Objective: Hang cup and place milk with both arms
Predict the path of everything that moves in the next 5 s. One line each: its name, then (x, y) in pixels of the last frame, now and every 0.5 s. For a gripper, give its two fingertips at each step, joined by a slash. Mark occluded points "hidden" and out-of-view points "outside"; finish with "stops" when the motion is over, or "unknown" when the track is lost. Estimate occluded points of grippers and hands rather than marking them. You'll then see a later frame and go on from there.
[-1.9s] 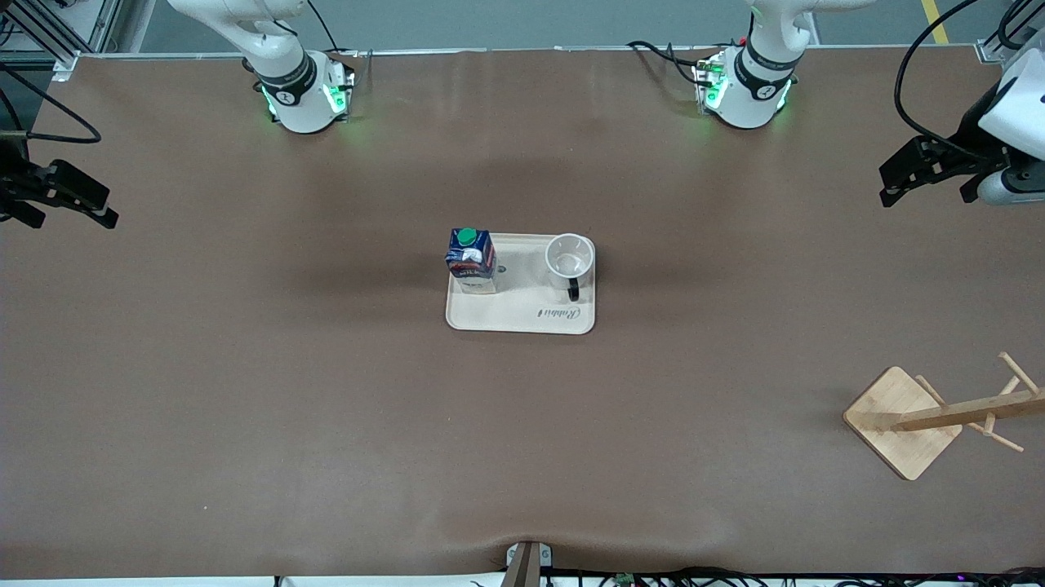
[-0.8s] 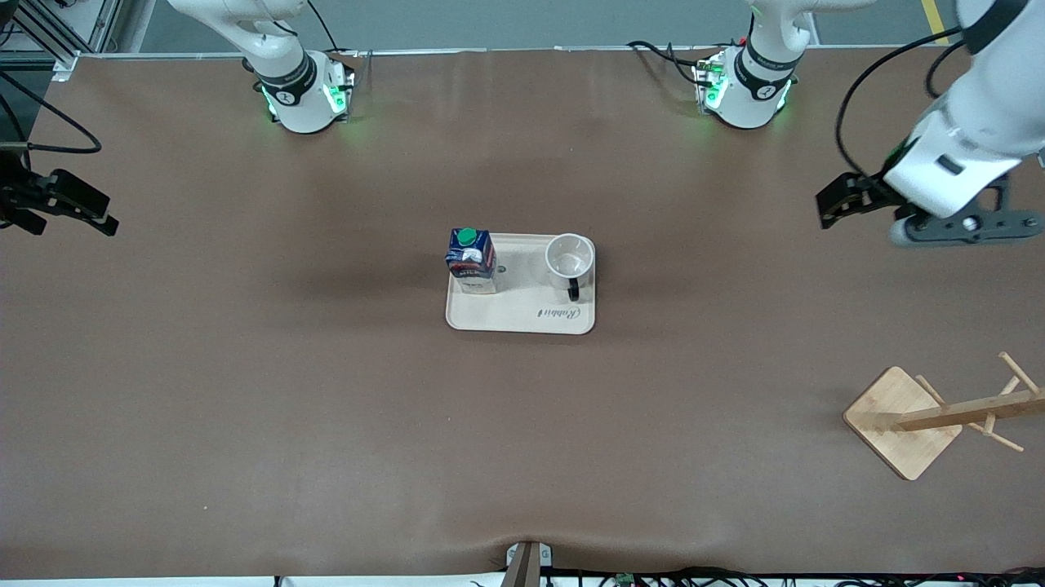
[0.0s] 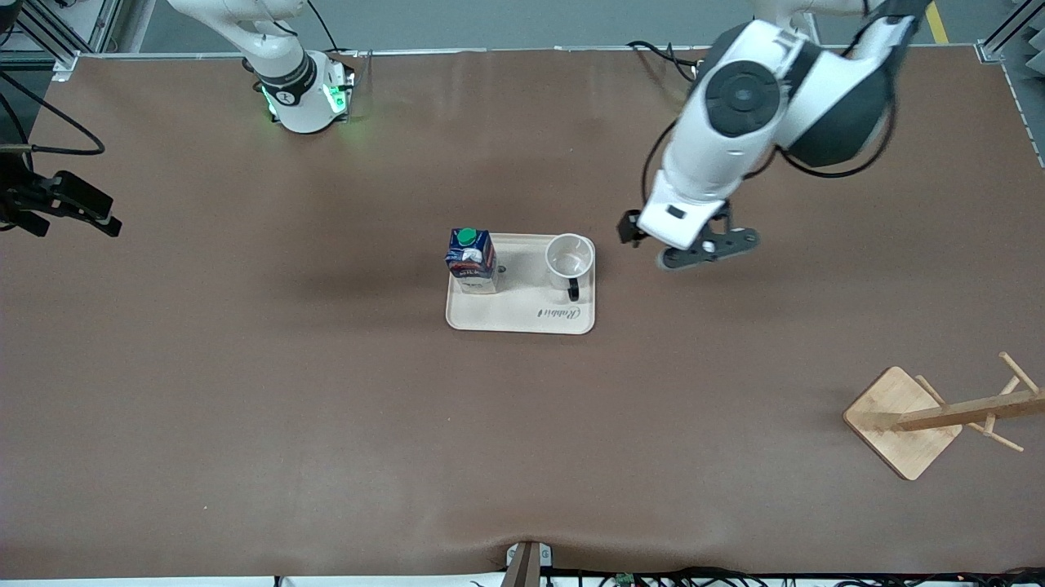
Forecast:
white smiley mug: (570, 263) (570, 263) (570, 263) (570, 263) (570, 264) (573, 274) (605, 286) (693, 300) (776, 309) (845, 315) (896, 297)
robot's left gripper: (635, 241)/(688, 228) (573, 248)/(618, 229) (568, 260)/(611, 243) (566, 253)/(609, 245) (571, 255)/(603, 251) (585, 260)/(587, 260) (620, 279)/(623, 278) (728, 297)/(732, 297) (827, 314)/(831, 315) (882, 319)/(887, 320) (935, 303)/(940, 304)
robot's right gripper: (49, 231)/(116, 230) (48, 231)/(115, 230) (52, 235)/(119, 234) (60, 241)/(125, 240) (71, 249)/(136, 248) (113, 266)/(174, 263) (154, 263)/(208, 260) (247, 262)/(297, 254) (371, 245)/(423, 242) (440, 231)/(490, 233) (452, 238)/(500, 240)

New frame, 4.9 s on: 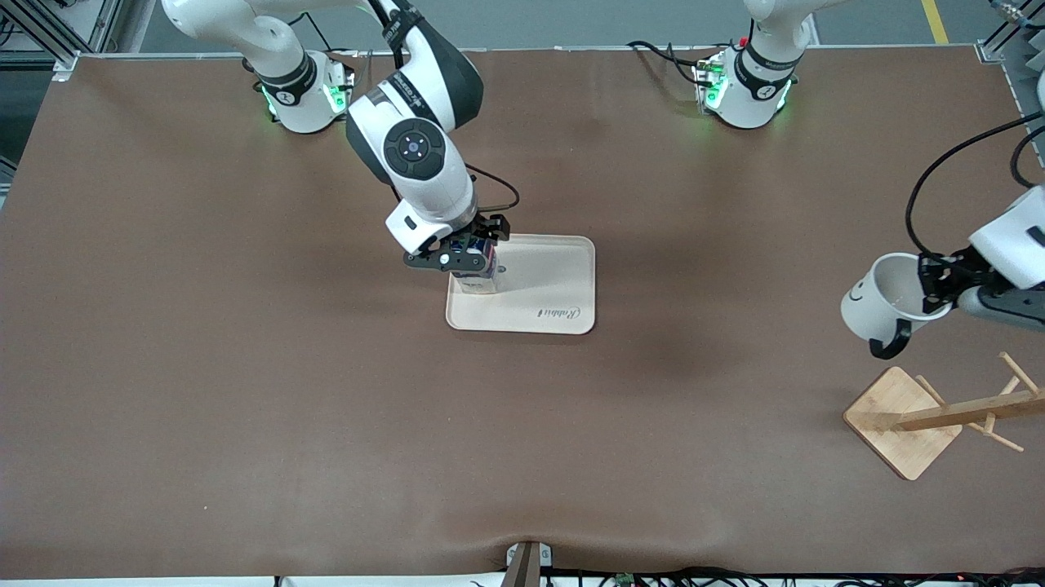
blue milk carton: (472, 261) (478, 261) (455, 248) (364, 269) (283, 277) (221, 282) stops
white smiley mug: (890, 302) (916, 284) (951, 272) (975, 287) (982, 306) (989, 321) (1002, 327) (994, 348) (984, 369) (976, 379) (977, 379)
robot's left gripper: (926, 308)/(931, 309) (949, 293)/(954, 295) (989, 286)/(993, 288) (1011, 302)/(1015, 305) (1014, 325)/(1018, 327) (1021, 336)/(1025, 339) (1037, 341)/(1041, 344) (1025, 344)/outside (1004, 330)/outside (976, 305)/(1035, 309) (939, 299)/(1003, 305)
robot's right gripper: (447, 235)/(496, 237) (459, 241)/(501, 243) (440, 224)/(476, 235) (331, 253)/(364, 264) (235, 273)/(267, 278) (178, 277)/(205, 281) (188, 266)/(214, 270) (188, 268)/(212, 273) (176, 267)/(216, 275) (153, 283)/(195, 291) (120, 316)/(170, 319)

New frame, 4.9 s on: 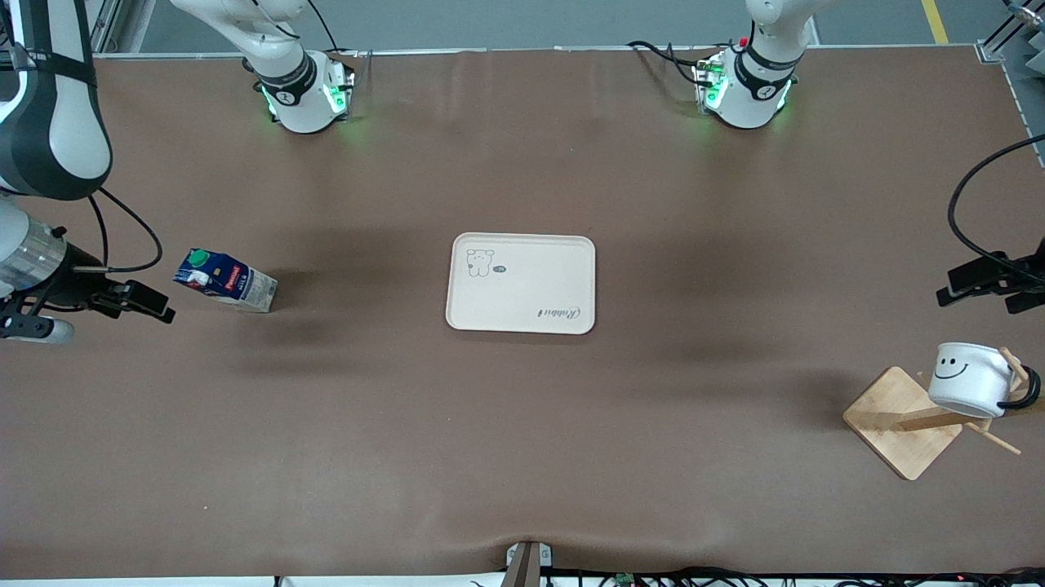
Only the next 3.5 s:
robot's left gripper: (944, 300)/(1007, 306) (914, 262)/(985, 268) (901, 210)/(973, 216) (885, 182)/(954, 185) (871, 173)/(939, 173) (834, 176)/(902, 176) (840, 203)/(907, 199) (876, 206)/(945, 202)
robot's right gripper: (121, 314)/(170, 318) (73, 302)/(131, 302) (45, 240)/(112, 245) (37, 216)/(99, 221) (36, 213)/(99, 217) (33, 212)/(95, 219) (26, 210)/(89, 217) (11, 208)/(80, 216)

